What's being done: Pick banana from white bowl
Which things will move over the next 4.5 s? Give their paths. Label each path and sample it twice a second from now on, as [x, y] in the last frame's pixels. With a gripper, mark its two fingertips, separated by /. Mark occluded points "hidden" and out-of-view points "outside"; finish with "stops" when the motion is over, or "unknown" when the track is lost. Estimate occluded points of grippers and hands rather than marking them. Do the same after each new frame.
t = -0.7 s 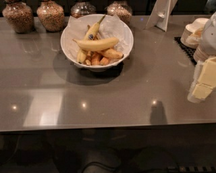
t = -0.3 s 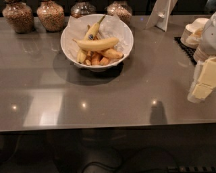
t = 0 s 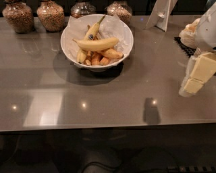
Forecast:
robot gripper with cream fingers: [184, 94]/[181, 35] [160, 76]/[162, 21] [142, 63]/[146, 12] [126, 54]/[131, 7] [114, 47]/[118, 13] [107, 44]/[108, 22] [104, 47]/[103, 28] [101, 51]/[100, 33] [100, 52]/[98, 36] [100, 52]/[98, 38]

